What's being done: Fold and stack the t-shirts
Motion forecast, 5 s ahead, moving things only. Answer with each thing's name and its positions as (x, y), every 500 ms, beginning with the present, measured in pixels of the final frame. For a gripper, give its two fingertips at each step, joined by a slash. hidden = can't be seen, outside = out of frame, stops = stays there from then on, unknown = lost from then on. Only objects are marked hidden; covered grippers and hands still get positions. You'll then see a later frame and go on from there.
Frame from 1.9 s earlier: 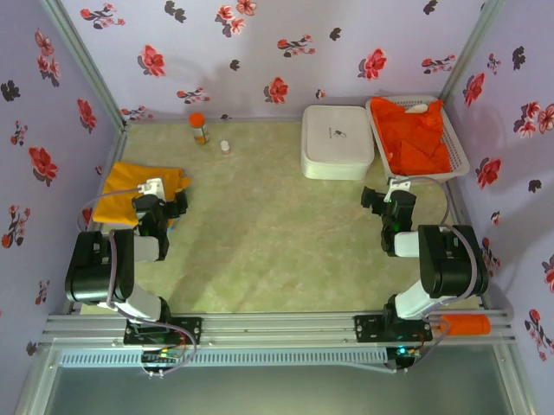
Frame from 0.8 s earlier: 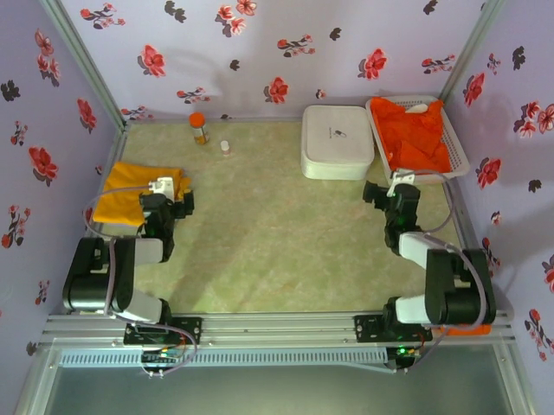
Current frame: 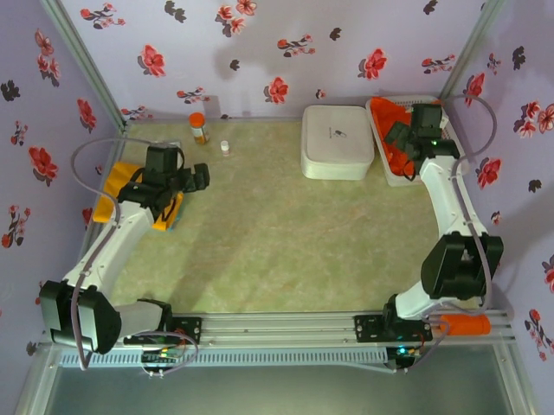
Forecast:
orange t-shirt: (412, 137) (412, 137) (410, 136) (409, 135) (407, 139) (385, 159) (354, 183) (288, 224) (274, 233) stops
robot's left gripper: (168, 176)/(201, 171) (172, 191)/(205, 188) (177, 197)/(208, 194) (179, 198)/(210, 195) (182, 200)/(212, 196) (189, 199)/(217, 192) (193, 209)/(220, 201) (191, 213)/(218, 204) (200, 224)/(221, 218) (238, 197)/(255, 199) (251, 196)/(256, 196)
robot's right gripper: (397, 136)/(426, 153) (397, 141)/(417, 155) (397, 143)/(410, 153) (413, 148)/(413, 148) (429, 115)/(429, 115) (408, 107)/(408, 107) (284, 194)/(284, 194) (224, 227)/(240, 215) (257, 207)/(286, 196) (307, 209)/(333, 210) (329, 211)/(353, 217)

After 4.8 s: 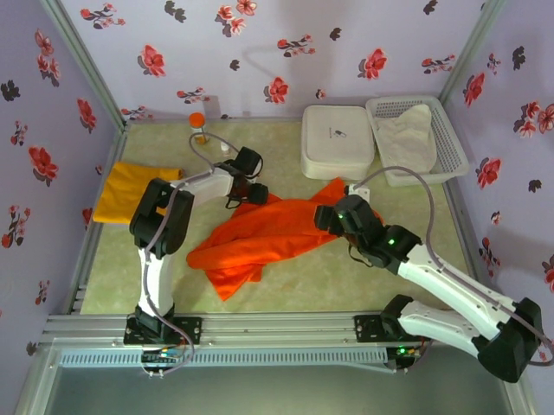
orange t-shirt: (274, 233) (267, 228) (261, 224) (257, 224) (257, 224) (258, 224) (267, 223) stops
robot's left gripper: (246, 196)/(262, 198) (249, 191)/(249, 191) (226, 164)/(226, 164) (211, 177)/(227, 177) (197, 226)/(216, 222) (192, 237)/(211, 232) (194, 239)/(212, 234) (194, 244)/(212, 238) (195, 263)/(214, 255) (206, 283)/(224, 276) (213, 288)/(229, 282)
robot's right gripper: (323, 210)/(348, 214) (338, 212)/(362, 220) (340, 212)/(364, 220) (358, 215)/(379, 227) (365, 214)/(381, 229) (361, 211)/(361, 212) (367, 188)/(367, 188) (350, 151)/(353, 154) (349, 178)/(372, 195) (362, 219)/(378, 232) (361, 226)/(365, 229)

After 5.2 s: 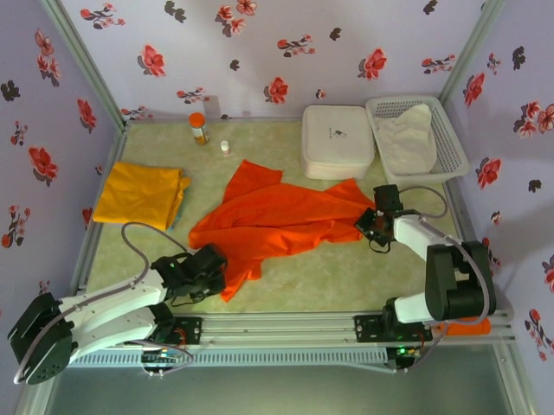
orange t-shirt: (271, 223) (274, 225) (275, 237) (275, 245) (275, 244) (278, 241) (285, 235) (274, 239) stops
robot's left gripper: (219, 285)/(220, 284) (199, 263)/(199, 263) (188, 276)/(196, 273) (205, 265)/(223, 260) (217, 269)/(231, 265) (219, 267)/(230, 265) (218, 267)/(231, 264) (207, 248)/(230, 242) (216, 197)/(237, 196) (232, 177)/(249, 179) (238, 177)/(251, 180)
robot's right gripper: (363, 229)/(363, 229) (376, 224)/(376, 224) (374, 235)/(391, 253) (376, 239)/(391, 254) (375, 243)/(376, 245) (376, 203)/(376, 203) (364, 171)/(367, 176) (350, 162)/(371, 182) (334, 207)/(359, 221) (324, 234)/(352, 244) (336, 253)/(356, 262)

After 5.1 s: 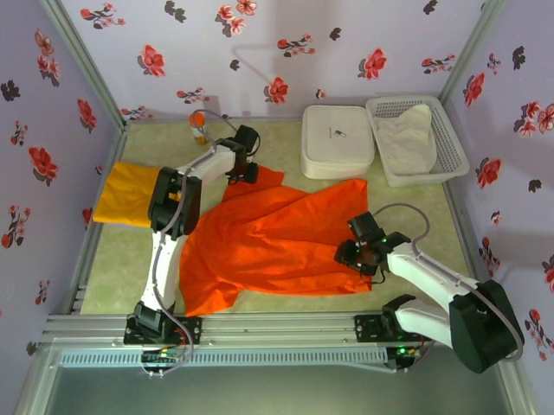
orange t-shirt: (274, 239) (271, 235) (267, 233) (265, 231) (259, 229) (259, 229) (259, 229) (268, 230) (274, 230) stops
robot's left gripper: (239, 177)/(250, 179) (233, 171)/(233, 171) (224, 164)/(224, 164) (221, 161)/(221, 161) (216, 158)/(216, 158) (209, 163)/(221, 163) (210, 170)/(229, 169) (202, 213)/(222, 211) (195, 237)/(215, 232) (204, 279)/(222, 274) (203, 313)/(221, 310)
robot's right gripper: (340, 258)/(354, 264) (357, 263)/(357, 263) (370, 260)/(370, 261) (341, 246)/(359, 255) (345, 264)/(358, 271) (348, 245)/(366, 254) (322, 234)/(342, 242) (328, 233)/(346, 242) (337, 223)/(360, 237) (348, 224)/(376, 237) (355, 229)/(378, 241)

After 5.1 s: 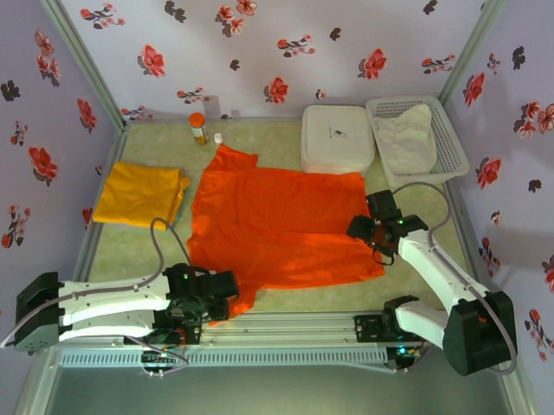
orange t-shirt: (274, 230) (274, 230) (274, 230) (274, 230) (273, 220) (268, 193) (278, 167) (264, 180) (252, 218) (269, 260) (271, 247)
robot's left gripper: (205, 317)/(222, 314) (213, 320)/(225, 318) (215, 318)/(222, 317) (218, 317)/(219, 317) (220, 290)/(220, 290) (198, 194)/(198, 194) (190, 132)/(191, 132) (156, 128)/(156, 128) (126, 140)/(126, 140) (190, 174)/(190, 174) (207, 165)/(207, 165)
robot's right gripper: (355, 231)/(379, 243) (366, 247)/(384, 258) (365, 263)/(380, 275) (364, 266)/(371, 271) (366, 249)/(366, 249) (367, 188)/(367, 188) (374, 143)/(374, 143) (391, 137)/(391, 137) (413, 159)/(413, 159) (363, 190)/(363, 190) (351, 191)/(351, 191)

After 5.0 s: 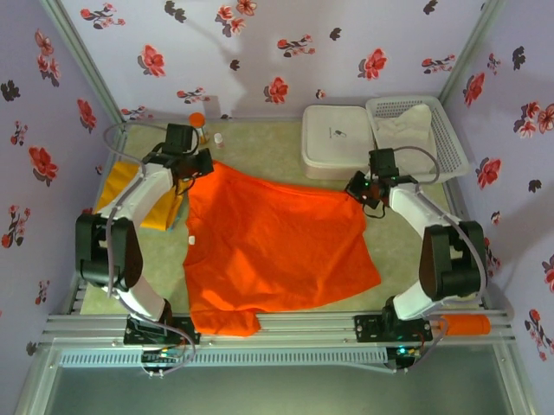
orange t-shirt: (271, 247) (271, 248) (273, 257) (274, 263) (274, 264) (274, 265) (276, 264) (281, 263) (282, 262) (283, 261) (284, 250)
robot's left gripper: (208, 165)/(208, 165) (206, 173)/(206, 173) (204, 213)/(204, 213) (210, 242)/(210, 242) (202, 262)/(214, 254) (186, 224)/(198, 217) (196, 219)/(205, 214) (198, 223)/(205, 220) (196, 215)/(204, 211) (220, 217)/(229, 214) (224, 211)/(232, 208)
robot's right gripper: (350, 191)/(350, 191) (351, 185)/(351, 185) (351, 198)/(352, 199) (353, 207)/(354, 208) (352, 212)/(367, 220) (351, 201)/(368, 210) (349, 204)/(358, 209) (367, 208)/(369, 210) (366, 192)/(380, 201) (344, 219)/(357, 226) (344, 213)/(357, 220)

